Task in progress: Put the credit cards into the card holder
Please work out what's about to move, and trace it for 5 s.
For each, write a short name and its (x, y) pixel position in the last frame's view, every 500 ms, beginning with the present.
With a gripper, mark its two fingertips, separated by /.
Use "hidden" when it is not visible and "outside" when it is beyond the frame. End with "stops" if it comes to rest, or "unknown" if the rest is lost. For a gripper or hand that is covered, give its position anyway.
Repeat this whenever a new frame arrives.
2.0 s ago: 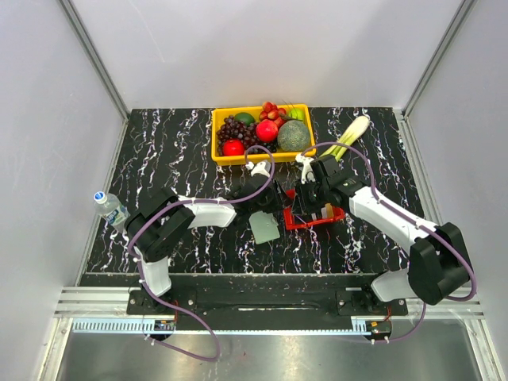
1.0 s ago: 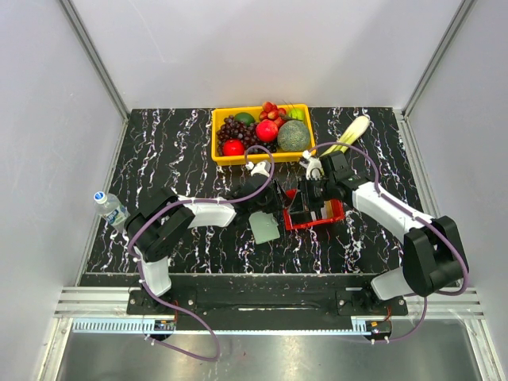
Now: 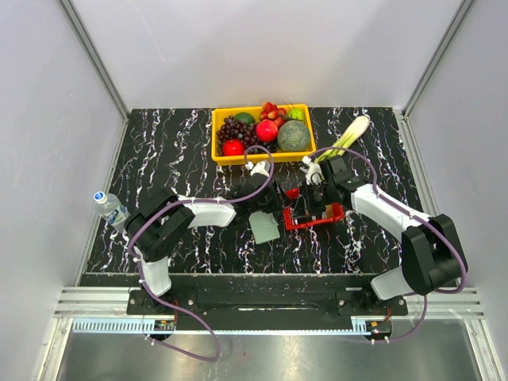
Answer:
robot's right gripper: (292, 216)/(292, 216) (290, 217)/(290, 217) (292, 216)/(292, 216) (292, 214)/(292, 214) (288, 213)/(288, 213) (304, 206)/(304, 206) (310, 203)/(310, 203) (311, 205)/(315, 205) (308, 212)/(316, 212) (307, 202)/(307, 202) (304, 200)/(304, 200)

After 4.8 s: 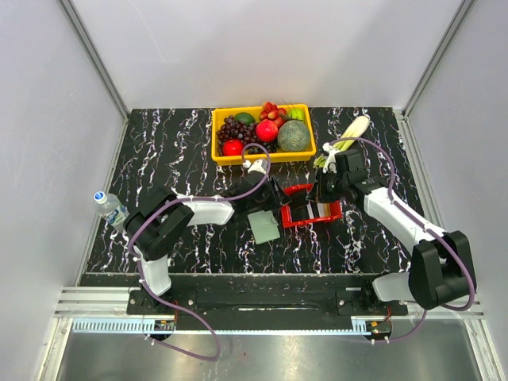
black credit card: (299, 202) (300, 205) (300, 205) (300, 204) (302, 201) (307, 198) (314, 195) (318, 193) (318, 188) (317, 183) (312, 175)
robot's left gripper: (284, 201)/(289, 199) (284, 201)/(290, 200) (284, 201)/(290, 200) (284, 201)/(290, 200) (284, 201)/(290, 200) (284, 201)/(290, 200) (284, 199)/(290, 198) (284, 196)/(292, 194) (278, 201)/(292, 197) (270, 203)/(287, 198) (273, 180)/(285, 173)
robot's right gripper: (307, 198)/(307, 198) (299, 203)/(300, 202) (296, 204)/(301, 204) (296, 202)/(302, 203) (299, 198)/(299, 198) (307, 193)/(307, 193) (319, 187)/(319, 187) (323, 185)/(323, 185) (331, 180)/(331, 180) (322, 178)/(322, 178) (317, 174)/(317, 174)

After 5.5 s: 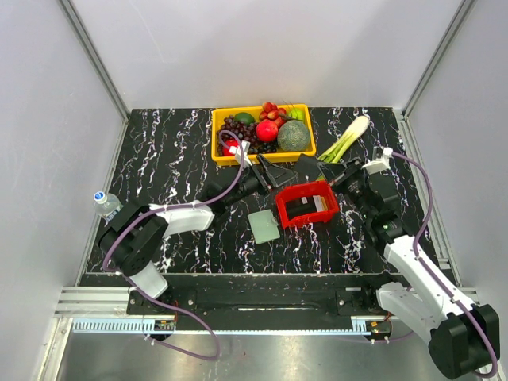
black credit card: (307, 167) (305, 166) (302, 165) (288, 178) (271, 194) (268, 201) (268, 202) (271, 204) (273, 206) (274, 211) (273, 217)
robot's left gripper: (288, 178)/(295, 172) (293, 172)/(298, 168) (296, 166)/(296, 166) (286, 175)/(286, 175) (269, 189)/(269, 189) (267, 198)/(267, 198) (268, 198)/(268, 198) (270, 195)/(270, 195) (252, 188)/(261, 195) (240, 212)/(260, 216) (243, 224)/(259, 224)
robot's right gripper: (319, 164)/(319, 164) (312, 165)/(312, 165) (311, 165)/(311, 165) (310, 160)/(321, 161) (295, 184)/(301, 181) (283, 198)/(287, 195) (272, 199)/(275, 197) (272, 200)/(273, 199) (274, 202)/(274, 202) (278, 209)/(278, 209) (275, 217)/(275, 217)

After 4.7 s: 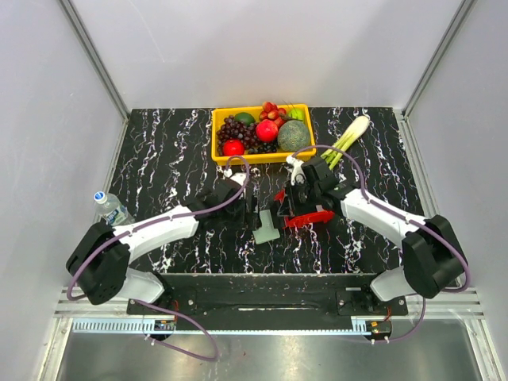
red plastic bin: (306, 206) (306, 204) (306, 204) (307, 203) (311, 203) (314, 202) stops
pale green card holder: (264, 227) (266, 227) (271, 227) (274, 228) (277, 229) (281, 231) (284, 232) stops
black credit card: (275, 214) (273, 217) (277, 215) (276, 215) (278, 216) (279, 217) (282, 216) (284, 214) (286, 216) (288, 219) (290, 221)
robot's left gripper: (238, 221)/(259, 224) (242, 225)/(257, 225) (243, 228)/(258, 228) (257, 227)/(263, 226) (261, 227)/(263, 227) (268, 228)/(268, 228) (269, 229)/(269, 229) (263, 222)/(270, 226) (271, 231)/(279, 234) (269, 230)/(277, 232) (274, 227)/(280, 228)
robot's right gripper: (279, 214)/(279, 214) (274, 217)/(274, 217) (280, 211)/(280, 211) (277, 213)/(277, 213) (277, 214)/(277, 214) (278, 216)/(278, 216) (281, 212)/(281, 212) (284, 210)/(284, 210) (285, 211)/(285, 211) (288, 215)/(288, 215) (290, 218)/(290, 218)

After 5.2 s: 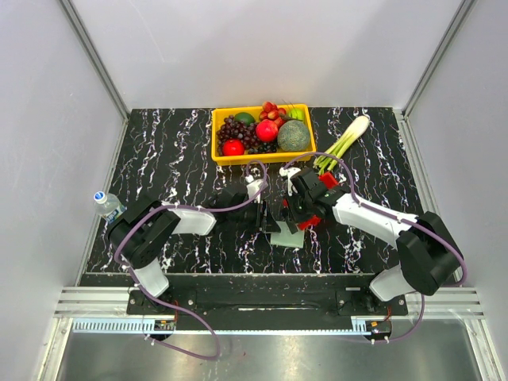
pale green card holder: (287, 234) (288, 234) (290, 235) (294, 237) (297, 237) (297, 237) (297, 237) (296, 237) (292, 235) (281, 227) (273, 221)
black credit card: (291, 222) (291, 222) (291, 223) (292, 223) (293, 222) (292, 214) (307, 226) (318, 241) (316, 242) (289, 240) (273, 232)
robot's left gripper: (273, 228)/(280, 229) (273, 229)/(279, 230) (275, 230)/(280, 231) (279, 231)/(279, 231) (282, 231)/(282, 231) (277, 230)/(277, 230) (265, 225)/(272, 227) (263, 224)/(270, 226) (260, 223)/(270, 227) (245, 224)/(260, 226) (235, 221)/(252, 222)
robot's right gripper: (290, 219)/(290, 219) (290, 219)/(290, 219) (291, 219)/(291, 219) (291, 219)/(291, 219) (292, 219)/(292, 219) (293, 208)/(293, 208) (307, 222)/(307, 222) (317, 248)/(317, 248) (315, 254)/(315, 254) (288, 248)/(288, 248) (272, 225)/(272, 225)

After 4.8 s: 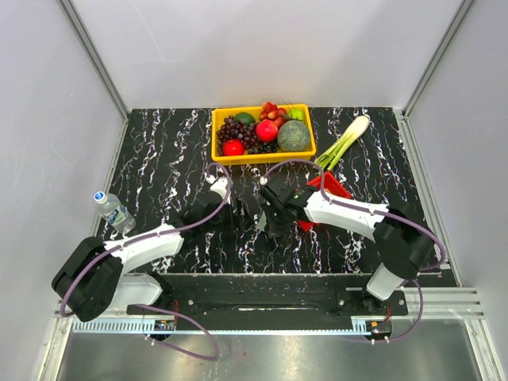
pale green card holder: (273, 221) (273, 219) (276, 220) (277, 220) (274, 220) (271, 222) (265, 223) (257, 225) (252, 225) (250, 226) (246, 228)
black credit card: (271, 239) (277, 217) (289, 217) (295, 219) (293, 216) (288, 211) (280, 210) (267, 213) (256, 216) (250, 220) (248, 223)
robot's left gripper: (235, 220)/(253, 221) (244, 209)/(262, 211) (247, 214)/(264, 219) (253, 215)/(264, 217) (256, 216)/(266, 219) (258, 217)/(269, 219) (252, 219)/(264, 220) (247, 212)/(253, 212) (231, 203)/(244, 201) (227, 216)/(241, 214) (229, 217)/(242, 214)
robot's right gripper: (271, 235)/(271, 235) (277, 206)/(277, 206) (293, 218)/(293, 218) (297, 219)/(297, 219) (293, 217)/(293, 217) (286, 215)/(286, 215) (276, 211)/(276, 211) (267, 213)/(267, 213) (252, 213)/(252, 213) (248, 215)/(248, 215) (246, 219)/(246, 219)

